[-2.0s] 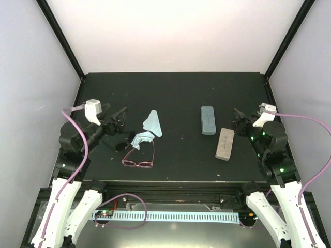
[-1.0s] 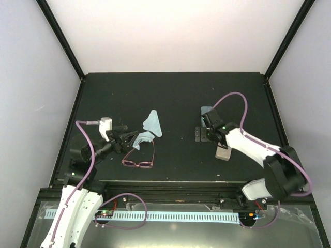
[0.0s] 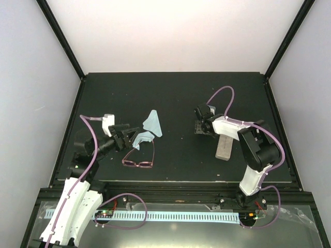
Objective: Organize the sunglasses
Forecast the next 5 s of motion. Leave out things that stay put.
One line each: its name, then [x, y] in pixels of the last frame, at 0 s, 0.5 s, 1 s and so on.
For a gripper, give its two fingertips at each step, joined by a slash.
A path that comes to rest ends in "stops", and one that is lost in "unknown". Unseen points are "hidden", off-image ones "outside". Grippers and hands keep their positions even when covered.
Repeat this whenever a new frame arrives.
blue-grey glasses case with green lining: [208, 120] [183, 121] [169, 111] [170, 104] [167, 108] [168, 109] [170, 110] [175, 104] [176, 101] [181, 120] [184, 123]
robot's left gripper: [129, 125]/[139, 129] [145, 129]/[151, 126] [161, 117]/[163, 111] [167, 112]/[167, 105] [168, 112]/[168, 107] [168, 114]/[170, 110] [167, 114]/[169, 110] [162, 109]/[165, 107] [155, 114]/[163, 113] [146, 116]/[158, 118] [147, 122]/[159, 123]
robot's right gripper: [199, 128]/[211, 129] [181, 132]/[189, 134] [172, 123]/[174, 125] [172, 118]/[172, 120] [170, 121]/[170, 124] [169, 120]/[171, 124] [173, 119]/[172, 124] [180, 112]/[178, 119] [180, 108]/[182, 114] [181, 124]/[188, 128] [184, 126]/[192, 130]

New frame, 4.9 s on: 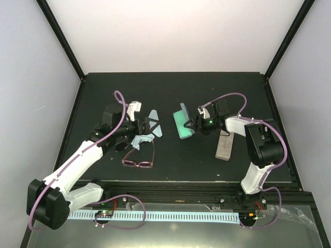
blue-grey glasses case with green lining: [184, 122] [184, 123] [184, 123] [184, 123] [184, 123] [184, 123] [187, 119] stops
light blue cleaning cloth: [153, 123] [153, 123] [153, 123] [153, 123] [153, 123] [153, 123] [153, 123] [153, 123] [154, 125] [157, 128] [160, 131]
robot's left gripper: [147, 122]/[159, 122] [147, 124]/[160, 125] [143, 124]/[157, 124] [136, 120]/[151, 119] [139, 121]/[153, 120] [139, 120]/[153, 121] [140, 126]/[154, 126] [139, 128]/[153, 128] [128, 124]/[142, 125] [124, 127]/[139, 127] [127, 129]/[141, 129]
robot's right gripper: [184, 126]/[192, 129] [185, 126]/[196, 129] [180, 123]/[195, 121] [168, 140]/[175, 137] [170, 140]/[178, 136] [172, 143]/[177, 141] [181, 136]/[190, 133] [183, 131]/[194, 128] [165, 132]/[173, 130] [158, 134]/[162, 133] [170, 141]/[170, 141]

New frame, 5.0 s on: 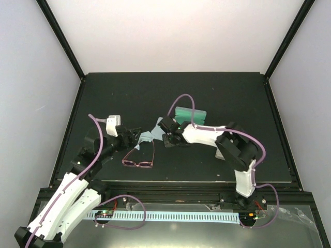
light blue cleaning cloth: [160, 131] [172, 144] [182, 154] stops
robot's left gripper: [127, 129]/[141, 129] [140, 136]/[152, 137] [134, 134]/[147, 134] [128, 136]/[142, 135] [128, 136]/[141, 135] [127, 136]/[141, 135] [127, 137]/[141, 135] [128, 137]/[141, 136] [128, 137]/[142, 136] [130, 138]/[144, 137] [136, 142]/[148, 141]
robot's right gripper: [170, 141]/[170, 141] [189, 162]/[192, 161] [170, 151]/[173, 150] [168, 152]/[171, 151] [167, 151]/[168, 150] [167, 151]/[169, 150] [168, 152]/[171, 151] [170, 151]/[170, 151] [177, 147]/[177, 147] [180, 146]/[180, 146] [168, 150]/[168, 150]

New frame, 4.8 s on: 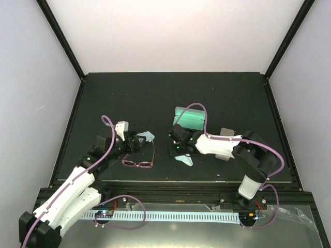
robot's left gripper: [133, 139]/[146, 138] [139, 144]/[151, 143] [141, 144]/[152, 144] [142, 145]/[153, 144] [138, 142]/[150, 141] stops
robot's right gripper: [172, 151]/[172, 151] [170, 149]/[170, 149] [190, 142]/[190, 142] [199, 141]/[200, 141] [179, 146]/[186, 144] [165, 156]/[170, 154] [164, 165]/[169, 162] [166, 158]/[170, 156] [168, 155]/[171, 154] [170, 155]/[170, 155] [164, 166]/[169, 164]

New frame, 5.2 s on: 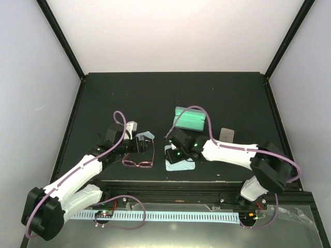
robot's left gripper: [139, 142]/[152, 141] [156, 142]/[169, 144] [159, 148]/[169, 149] [164, 147]/[170, 148] [167, 148]/[169, 148] [168, 148]/[168, 148] [168, 145]/[168, 145] [168, 150]/[168, 150] [169, 152]/[169, 152] [169, 153]/[169, 153] [169, 154]/[170, 155]
robot's right gripper: [166, 157]/[171, 155] [188, 142]/[194, 142] [189, 144]/[192, 143] [188, 144]/[191, 144] [190, 145]/[190, 145] [190, 145]/[190, 145] [191, 142]/[191, 142] [191, 146]/[191, 146] [191, 147]/[191, 147] [192, 150]/[192, 150] [191, 153]/[191, 153]

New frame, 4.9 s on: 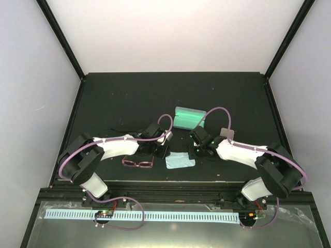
robot's left gripper: [169, 154]/[170, 154] [166, 160]/[170, 161] [168, 158]/[171, 159] [169, 160]/[171, 161] [164, 161]/[168, 162] [163, 163]/[169, 164] [165, 163]/[170, 164] [166, 163]/[169, 163] [167, 163]/[168, 163] stops
robot's right gripper: [191, 153]/[191, 153] [190, 157]/[193, 156] [188, 154]/[191, 153] [184, 158]/[186, 157] [194, 158]/[198, 157] [191, 158]/[195, 157] [191, 161]/[195, 160] [190, 160]/[193, 160] [191, 160]/[194, 160] stops

